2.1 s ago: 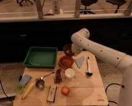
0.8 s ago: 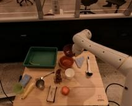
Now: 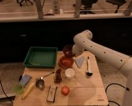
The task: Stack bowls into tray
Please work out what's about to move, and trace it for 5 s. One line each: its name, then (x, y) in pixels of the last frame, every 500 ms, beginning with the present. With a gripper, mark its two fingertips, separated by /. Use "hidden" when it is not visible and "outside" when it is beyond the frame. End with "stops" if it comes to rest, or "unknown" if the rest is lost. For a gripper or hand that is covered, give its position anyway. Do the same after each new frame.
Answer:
dark maroon bowl: (69, 51) (67, 53) (65, 56) (65, 57) (66, 59) (67, 61) (67, 61) (67, 61) (65, 60) (65, 60) (64, 59)
terracotta bowl: (66, 62) (66, 62) (66, 62) (66, 62) (66, 62) (66, 62) (66, 62) (66, 62) (65, 62) (64, 61) (64, 61)
robot's right gripper: (76, 57)/(75, 56) (74, 58)/(73, 58) (71, 61)/(70, 61) (74, 64)/(68, 60) (76, 65)/(66, 57) (76, 65)/(66, 57) (76, 66)/(65, 59) (75, 69)/(65, 61) (72, 67)/(68, 64) (70, 64)/(70, 64) (71, 63)/(69, 62)

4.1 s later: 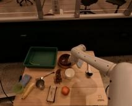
dark maroon bowl: (65, 60) (64, 60) (64, 59) (63, 59) (62, 58) (61, 58) (58, 57) (58, 56) (59, 56) (57, 55) (55, 54)
terracotta bowl: (65, 62) (64, 61) (63, 61) (63, 61) (62, 60) (61, 60) (58, 59) (58, 58) (59, 58) (57, 58) (54, 57)
green plastic tray: (41, 57) (41, 57) (41, 57) (40, 57) (40, 57) (40, 57) (36, 57) (34, 57) stops
robot's right gripper: (71, 66)/(69, 65) (70, 64)/(70, 63) (71, 64)/(68, 62) (72, 65)/(64, 59) (67, 62)/(63, 59) (69, 63)/(63, 58) (62, 60)/(59, 58) (66, 61)/(61, 57) (63, 59)/(63, 58) (60, 58)/(60, 58) (60, 57)/(59, 56)

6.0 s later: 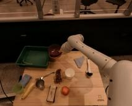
dark maroon bowl: (55, 51) (49, 50) (44, 51) (41, 53) (39, 54) (36, 54) (35, 54) (37, 56) (40, 58) stops
terracotta bowl: (55, 53) (49, 52) (43, 53) (41, 55) (38, 56) (36, 56) (35, 56) (37, 57) (40, 59) stops
robot's right gripper: (61, 54)/(61, 53) (56, 53)/(55, 52) (51, 53)/(50, 53) (48, 55)/(47, 54) (46, 56)/(45, 56) (43, 56)/(42, 56) (44, 57)/(40, 54) (46, 58)/(36, 52) (46, 58)/(36, 51) (46, 57)/(36, 50) (47, 55)/(37, 48)

